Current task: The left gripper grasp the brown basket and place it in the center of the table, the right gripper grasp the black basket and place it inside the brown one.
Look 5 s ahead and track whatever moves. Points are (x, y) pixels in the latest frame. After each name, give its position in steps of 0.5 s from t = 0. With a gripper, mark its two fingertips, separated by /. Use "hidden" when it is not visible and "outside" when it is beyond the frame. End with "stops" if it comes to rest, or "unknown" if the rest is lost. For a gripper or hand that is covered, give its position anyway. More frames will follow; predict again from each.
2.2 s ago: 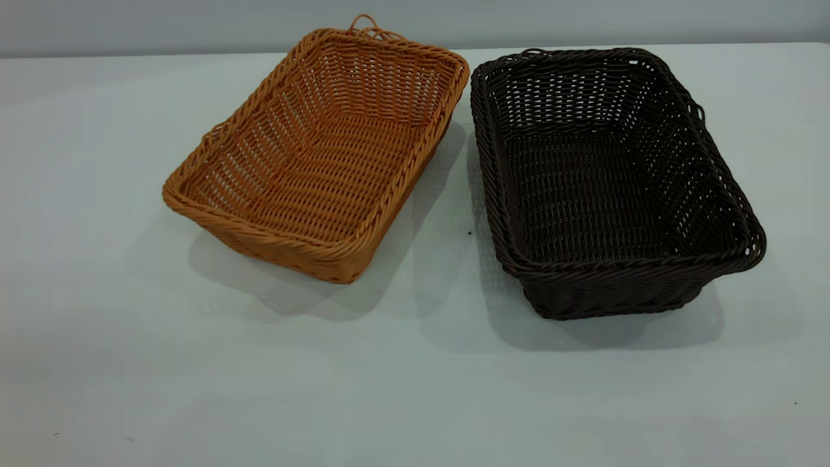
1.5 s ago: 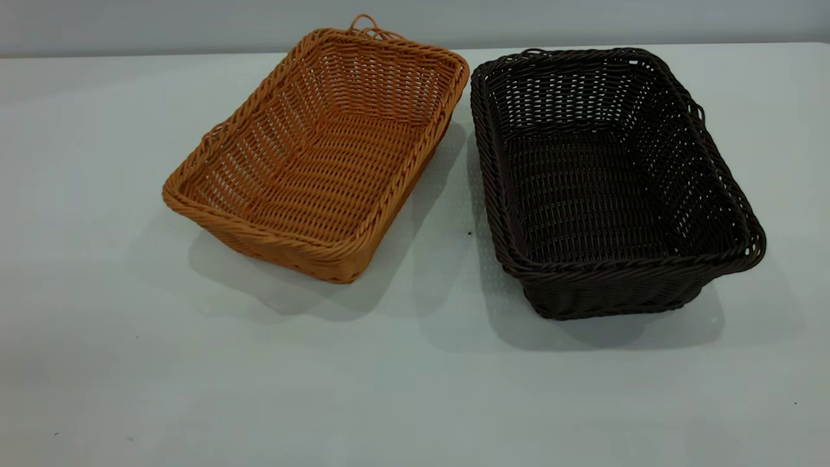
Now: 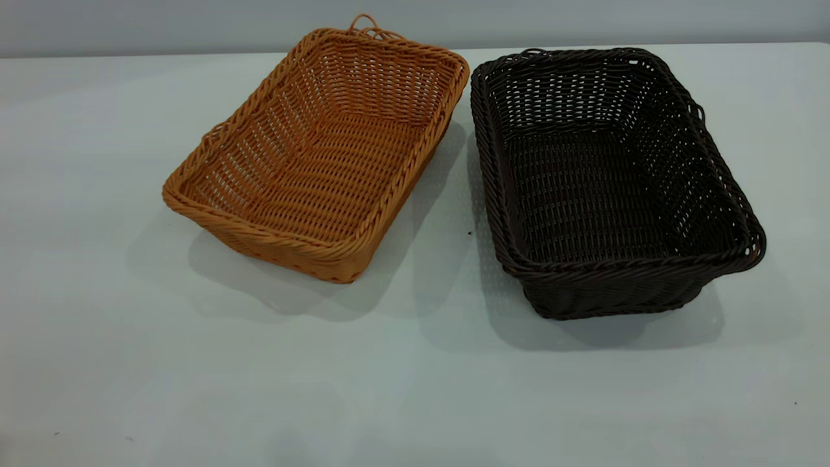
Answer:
brown wicker basket: (319, 154) (319, 154) (319, 154) (317, 153) (315, 151) (301, 125) (265, 60) (261, 56) (301, 85) (357, 123) (413, 162)
black wicker basket: (612, 182) (612, 182) (612, 182) (612, 182) (612, 182) (612, 182) (612, 182) (612, 182) (640, 138) (678, 78) (717, 18)
robot's left gripper: outside outside outside (201, 100)/(244, 107) (244, 139)/(277, 144) (257, 118)/(262, 120) outside outside outside (220, 3)/(225, 6) (405, 79)/(405, 85)
robot's right gripper: outside outside outside outside outside (770, 128)/outside (602, 218)/(657, 290) (608, 261)/(649, 324) (624, 244)/(631, 254) (756, 84)/(759, 92) (824, 25)/(828, 32)

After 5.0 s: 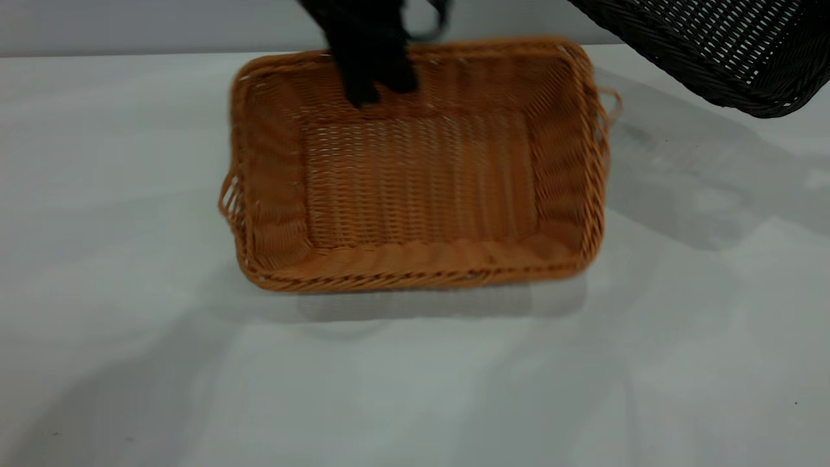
brown wicker basket: (418, 165) (446, 178) (458, 180) (459, 166) (459, 163) (459, 163) (460, 165) (463, 169) stops
black wicker basket: (720, 13) (713, 13) (709, 13) (702, 15) (641, 23) (521, 49) (451, 85) (445, 103) (449, 109) (468, 121) (462, 126)
robot's left gripper: (419, 84)/(419, 90) (466, 101)/(465, 108) (465, 99)/(465, 126) (468, 39)/(473, 87) outside outside outside stops
robot's right gripper: (824, 25)/(828, 31) (823, 25)/(827, 32) (820, 24)/(824, 31) (817, 23)/(820, 30) outside (688, 21)/(695, 25) (607, 79)/(614, 83) (598, 115)/(605, 119) (603, 121)/(610, 125) (616, 123)/(624, 126) (597, 132)/(609, 137)

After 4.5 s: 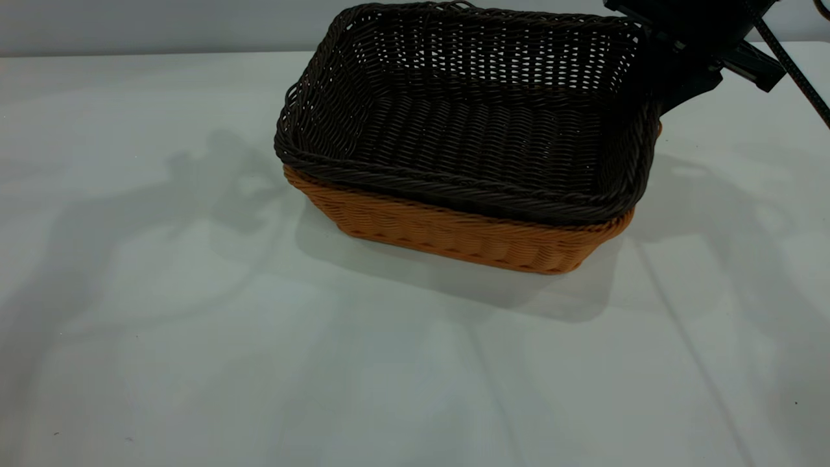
robot's right gripper: (616, 123)/(624, 126) (598, 132)/(610, 137) (605, 144)/(626, 148) (597, 79)/(631, 87) outside outside stops

